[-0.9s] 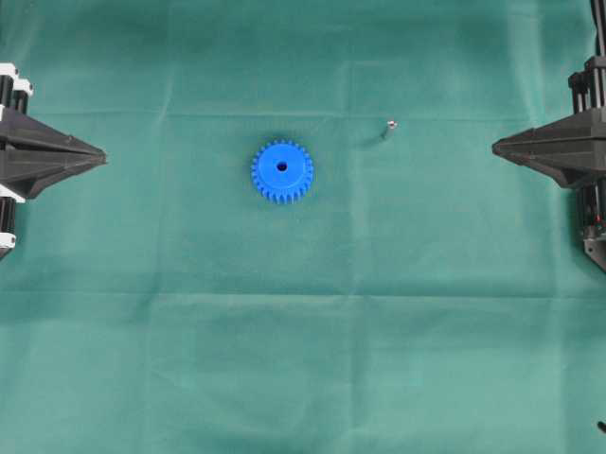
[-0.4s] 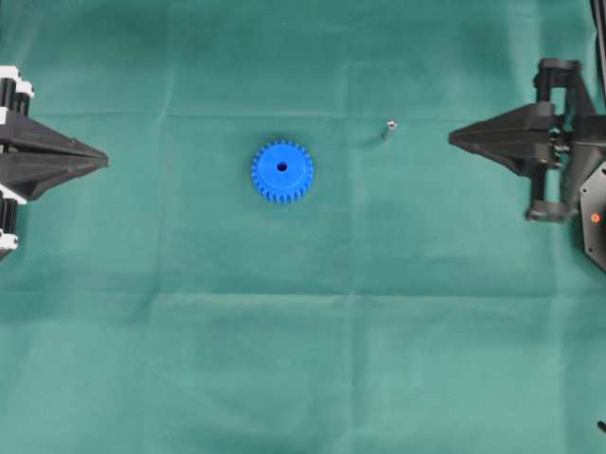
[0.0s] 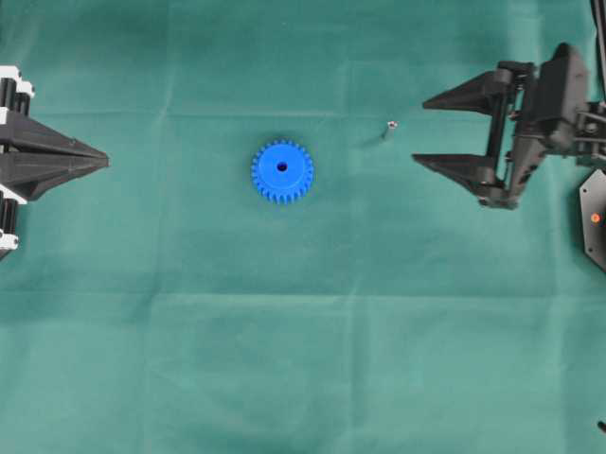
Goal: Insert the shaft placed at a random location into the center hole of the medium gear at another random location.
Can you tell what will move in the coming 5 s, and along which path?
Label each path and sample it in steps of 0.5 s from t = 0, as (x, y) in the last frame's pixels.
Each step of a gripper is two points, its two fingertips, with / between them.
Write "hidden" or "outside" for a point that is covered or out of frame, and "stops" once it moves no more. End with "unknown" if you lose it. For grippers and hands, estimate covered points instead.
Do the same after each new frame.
small metal shaft: (389, 130) (389, 130) (389, 130) (389, 124) (390, 116) (390, 107) (363, 117) (329, 132) (297, 145) (279, 149) (280, 154)
robot's right gripper: (408, 161)/(419, 99) (386, 156)/(399, 104) (379, 150)/(393, 102) (381, 124)/(383, 117) (381, 122)/(383, 115) (385, 100)/(387, 93) (386, 99)/(389, 91) (346, 120)/(348, 112) (284, 143)/(285, 134) (268, 147)/(269, 139) (268, 151)/(269, 143)

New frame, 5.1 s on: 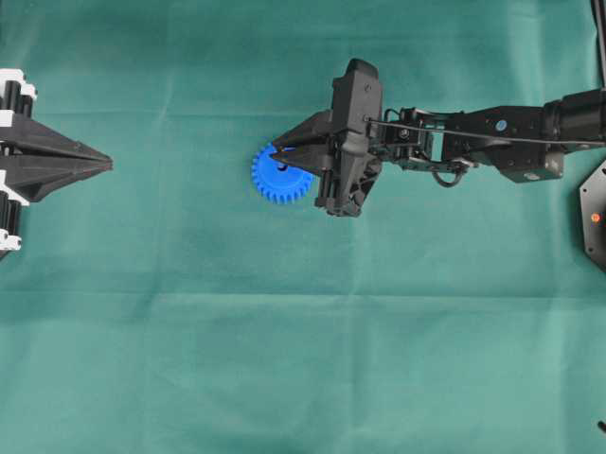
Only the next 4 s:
robot's right gripper: (268, 153)/(269, 145) (269, 156)/(270, 148) (271, 161)/(272, 154) (272, 165)/(273, 158) (271, 171)/(275, 152) (268, 187)/(277, 134) (276, 172)/(286, 116) (318, 173)/(327, 114) (340, 175)/(348, 116)

